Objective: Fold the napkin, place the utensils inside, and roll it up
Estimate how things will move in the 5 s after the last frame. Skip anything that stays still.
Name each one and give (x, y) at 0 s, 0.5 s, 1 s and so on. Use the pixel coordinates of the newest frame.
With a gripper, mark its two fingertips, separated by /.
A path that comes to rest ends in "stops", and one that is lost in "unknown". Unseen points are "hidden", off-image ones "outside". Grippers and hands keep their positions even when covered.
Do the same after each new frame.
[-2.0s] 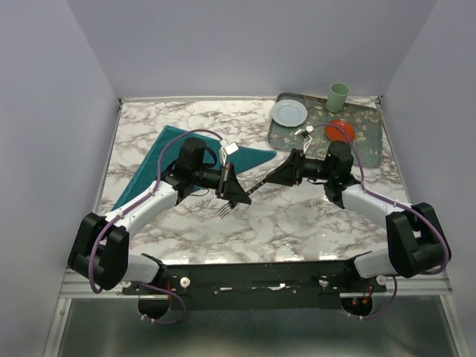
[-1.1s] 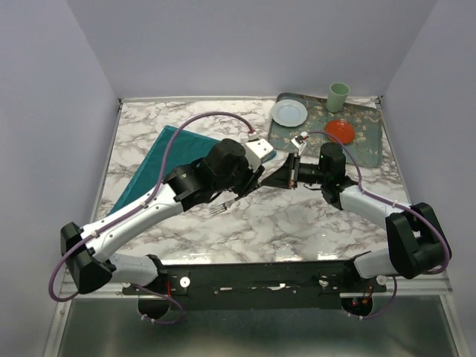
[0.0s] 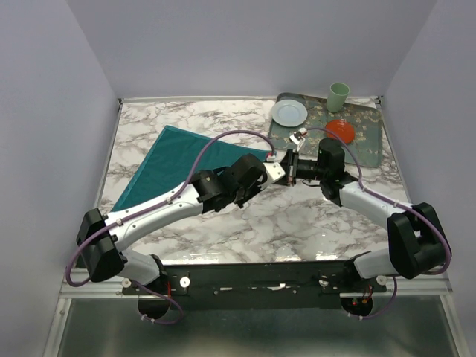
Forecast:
robot's left gripper: (245, 190)/(245, 190) (193, 192)/(193, 192) (188, 183)/(188, 183) (192, 183)/(192, 183) (193, 184)/(193, 184) (192, 187)/(192, 187) (191, 186)/(191, 186) (190, 184)/(191, 187) (190, 184)/(191, 186) (190, 184)/(191, 186) (189, 175)/(193, 181)
robot's right gripper: (261, 179)/(261, 179) (277, 174)/(284, 176) (278, 191)/(285, 193) stops

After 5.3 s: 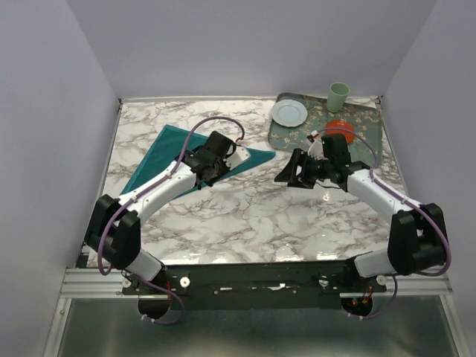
teal cloth napkin: (187, 164) (187, 164) (187, 164) (187, 164) (186, 164) (181, 165) (175, 167) (172, 168) stops
robot's left gripper: (207, 170)/(212, 177) (174, 161)/(192, 161) (162, 164)/(181, 160) (157, 159)/(177, 156) (158, 160)/(177, 156) (156, 170)/(173, 164) (155, 170)/(171, 166) stops
robot's right gripper: (276, 179)/(288, 184) (274, 155)/(281, 161) (264, 157)/(271, 164) (265, 154)/(268, 158) (262, 154)/(262, 154) (224, 149)/(224, 149) (182, 162)/(182, 162) (174, 172)/(174, 172) (172, 179)/(172, 179) (167, 183)/(167, 183) (167, 188)/(167, 188)

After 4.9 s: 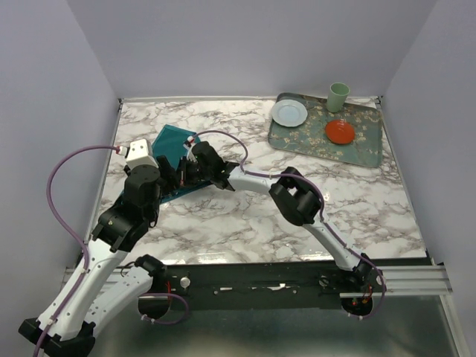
teal cloth napkin: (170, 170) (170, 170) (170, 170) (170, 170) (170, 170) (170, 170) (170, 170) (172, 168) (177, 165) (180, 163) (181, 163)
robot's left gripper: (154, 173)/(172, 168) (147, 174)/(166, 165) (118, 213)/(125, 196) (111, 223)/(113, 213) (108, 221)/(109, 216) (106, 224)/(108, 217) (105, 220)/(106, 217) (111, 199)/(111, 199) (143, 159)/(143, 159) (163, 156)/(163, 156) (174, 153)/(174, 153)
robot's right gripper: (167, 187)/(167, 187) (169, 189)/(178, 189) (227, 168)/(236, 167) (235, 184)/(244, 182) (239, 184)/(248, 182) (239, 184)/(248, 181) (240, 184)/(249, 182) (241, 186)/(250, 184) (243, 190)/(252, 189) (244, 190)/(253, 189) (231, 181)/(239, 183)

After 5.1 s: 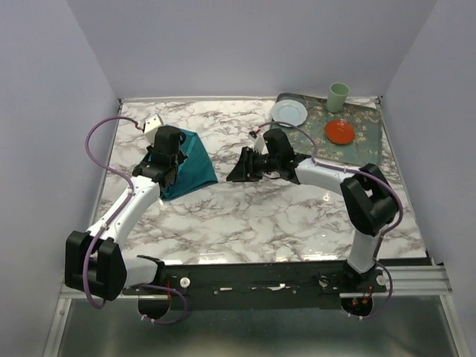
teal cloth napkin: (181, 163) (181, 162) (182, 162) (184, 161) (184, 161) (184, 161) (186, 162) (186, 162) (187, 162) (193, 164) (209, 173)
robot's left gripper: (175, 152)/(175, 152) (185, 153)/(185, 153) (198, 154)/(198, 154) (204, 157)/(204, 157) (207, 160)/(207, 160) (209, 162)/(220, 161) (193, 163)/(195, 162) (193, 169)/(194, 168) (192, 173)/(192, 173) (202, 176)/(202, 176) (220, 182)/(220, 182)
robot's right gripper: (227, 178)/(232, 180) (215, 171)/(219, 173) (213, 170)/(216, 173) (212, 171)/(215, 174) (229, 174)/(232, 177) (230, 168)/(234, 171) (220, 160)/(227, 163) (224, 171)/(232, 174) (229, 171)/(237, 174) (236, 175)/(243, 178) (242, 175)/(251, 176)

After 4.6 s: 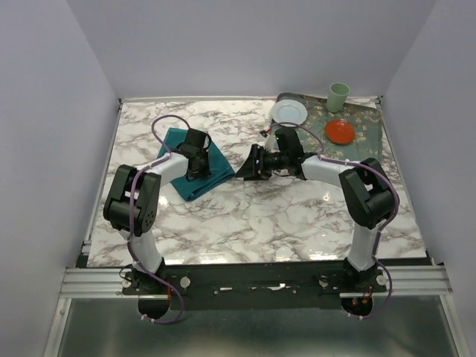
teal cloth napkin: (195, 164) (213, 175) (217, 181) (216, 182) (216, 181) (220, 179) stops
robot's left gripper: (207, 176)/(207, 176) (225, 186)/(225, 186) (223, 181)/(225, 181) (201, 161)/(201, 161) (202, 163)/(202, 163) (209, 160)/(209, 160) (215, 161)/(215, 161) (221, 160)/(221, 160) (226, 162)/(226, 162) (212, 152)/(216, 151) (193, 183)/(199, 180)
robot's right gripper: (236, 175)/(244, 179) (245, 175)/(254, 176) (248, 172)/(258, 172) (246, 166)/(255, 166) (235, 169)/(243, 168) (227, 176)/(231, 174) (231, 182)/(231, 182) (226, 194)/(226, 194) (222, 196)/(223, 196) (225, 188)/(239, 185) (238, 219)/(251, 226)

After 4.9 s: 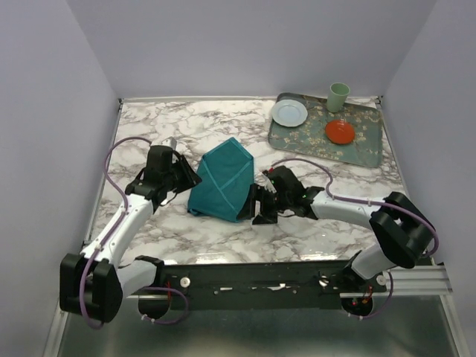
robot's left gripper: (194, 181)/(200, 179) (192, 183)/(198, 180) (190, 179)/(196, 177) (189, 181)/(196, 178) (189, 181)/(196, 178) (202, 202)/(202, 202) (199, 209)/(199, 209) (195, 209)/(195, 209) (192, 210)/(192, 210) (190, 208)/(190, 208) (186, 202)/(193, 198)
robot's right gripper: (237, 217)/(252, 222) (229, 216)/(237, 227) (230, 215)/(235, 224) (232, 219)/(233, 220) (216, 197)/(216, 197) (223, 184)/(223, 184) (214, 182)/(214, 182) (213, 184)/(213, 184) (218, 188)/(218, 188) (231, 198)/(231, 198) (235, 203)/(235, 203)

